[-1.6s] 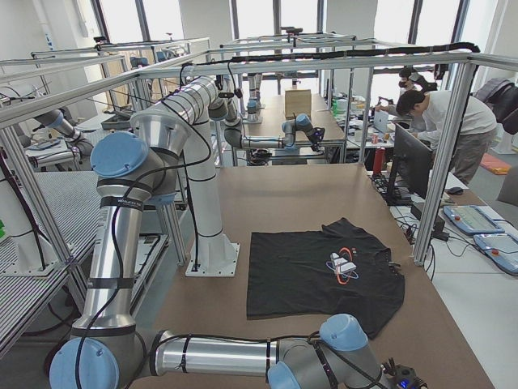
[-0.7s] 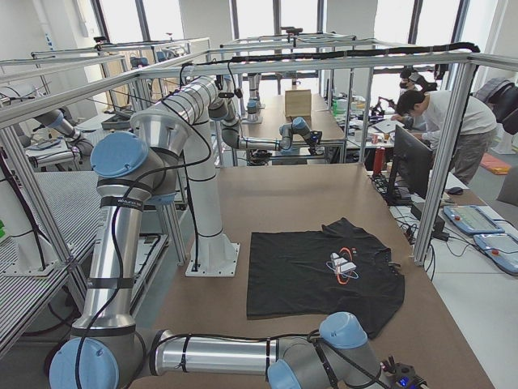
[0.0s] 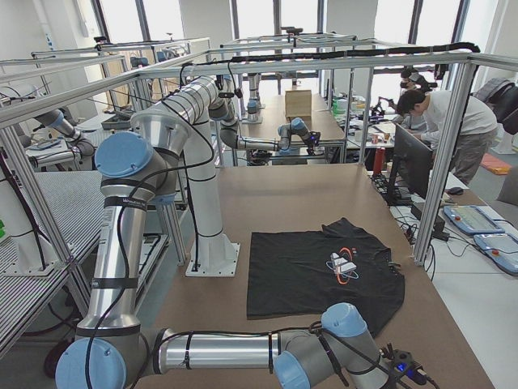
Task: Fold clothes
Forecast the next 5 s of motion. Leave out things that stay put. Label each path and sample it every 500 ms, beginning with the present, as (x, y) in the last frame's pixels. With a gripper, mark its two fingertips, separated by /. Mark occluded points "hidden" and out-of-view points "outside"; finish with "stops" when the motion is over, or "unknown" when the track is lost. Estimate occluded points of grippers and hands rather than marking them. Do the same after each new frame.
left gripper: outside outside (377, 352)/(382, 350) (375, 348)/(380, 346) (374, 345)/(378, 343) (374, 341)/(378, 340) (373, 338)/(377, 336) (368, 320)/(371, 319) (359, 290)/(362, 289) (358, 282)/(360, 281) (356, 277)/(359, 276)

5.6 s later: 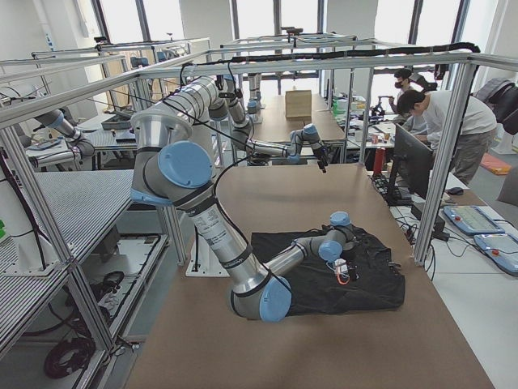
left gripper: (353, 281)/(356, 280) (351, 282)/(355, 280) (348, 283)/(354, 280) (348, 283)/(353, 281) (347, 283)/(353, 281) (347, 284)/(353, 281) (347, 284)/(353, 281) (347, 284)/(353, 281) (347, 284)/(353, 282) (338, 284)/(344, 282) (327, 283)/(333, 281)
right gripper: (323, 173)/(326, 172) (329, 190)/(333, 189) (336, 208)/(339, 207) (338, 213)/(341, 212) (340, 216)/(343, 215) (341, 218)/(344, 217) (342, 215)/(345, 214) (344, 218)/(346, 217) (347, 226)/(349, 226) (337, 227)/(340, 226) (324, 226)/(327, 224)

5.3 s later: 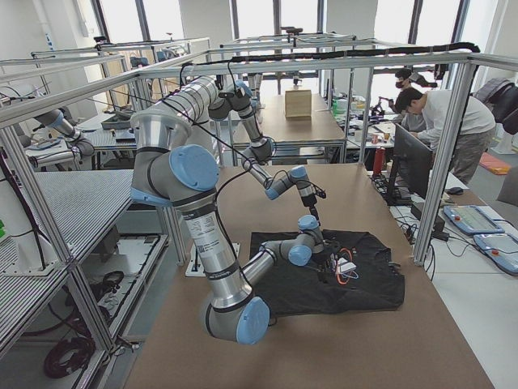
left gripper: (321, 283)/(327, 281) (291, 296)/(297, 295) (261, 310)/(266, 308) (243, 318)/(247, 317) (246, 317)/(249, 316) (247, 311)/(249, 309) (246, 307)/(249, 306) (246, 306)/(248, 305) (246, 306)/(248, 305) (246, 306)/(248, 305) (245, 299)/(247, 297)
right gripper: (317, 225)/(321, 224) (308, 222)/(312, 220) (300, 219)/(303, 217) (294, 216)/(298, 215) (292, 217)/(296, 215) (280, 219)/(284, 217) (264, 227)/(267, 226) (254, 233)/(257, 231) (253, 233)/(256, 231) (251, 233)/(254, 231) (251, 227)/(253, 226)

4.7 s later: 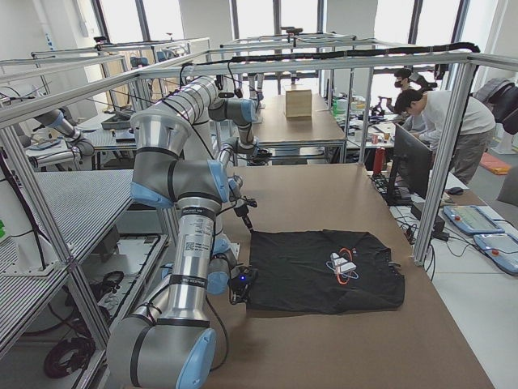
black printed T-shirt: (324, 272) (322, 270) (325, 270) (327, 269) (331, 269) (338, 269) (346, 269) (350, 267) stops
left gripper: (246, 306)/(248, 305) (245, 295)/(247, 293) (257, 287)/(260, 285) (270, 278)/(273, 277) (285, 272)/(288, 270) (317, 274)/(321, 273) (350, 277)/(353, 275) (368, 285)/(371, 283) (373, 291)/(377, 289) (374, 293)/(378, 291) (362, 295)/(367, 293)
right gripper: (251, 233)/(253, 231) (251, 224)/(254, 223) (265, 220)/(268, 218) (279, 215)/(281, 214) (293, 211)/(295, 209) (309, 207)/(311, 206) (325, 204)/(327, 202) (341, 208)/(343, 206) (351, 214)/(353, 212) (357, 218)/(360, 216) (357, 218)/(363, 217)

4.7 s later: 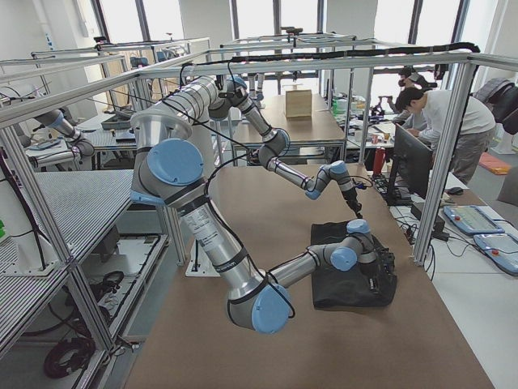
black printed T-shirt: (352, 267) (352, 267) (352, 267) (352, 267) (352, 267) (352, 267) (346, 267) (324, 271) (302, 275) (288, 277) (288, 277)
left gripper: (373, 293)/(379, 291) (355, 296)/(361, 294) (337, 300)/(343, 297) (320, 303)/(326, 300) (316, 306)/(320, 304) (313, 304)/(316, 302) (308, 296)/(311, 295) (291, 287)/(295, 286) (275, 279)/(278, 277) (265, 273)/(268, 271) (267, 273)/(270, 271)
right gripper: (358, 219)/(363, 217) (357, 217)/(363, 217) (357, 216)/(363, 217) (356, 215)/(363, 217) (356, 215)/(364, 217) (356, 215)/(364, 217) (355, 215)/(363, 217) (349, 214)/(357, 216) (344, 213)/(351, 215) (332, 216)/(339, 217) (310, 226)/(316, 227)

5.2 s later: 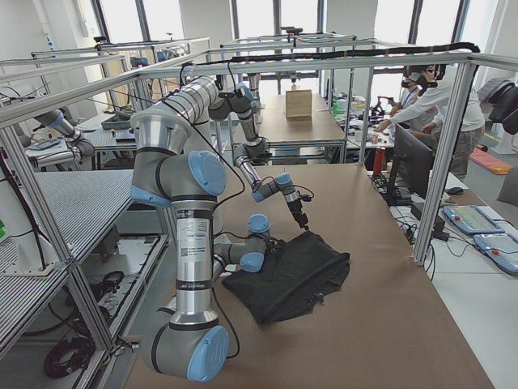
black printed T-shirt: (288, 277) (289, 277) (289, 276) (302, 271) (317, 266) (324, 264) (330, 264) stops
right gripper: (303, 229)/(308, 230) (303, 230)/(308, 230) (304, 231)/(307, 230) (322, 227)/(324, 226) (342, 223)/(345, 222) (356, 227)/(360, 226) (368, 231)/(374, 232) (369, 230)/(377, 233) (365, 229)/(375, 232) (361, 227)/(373, 231) (360, 228)/(372, 232)

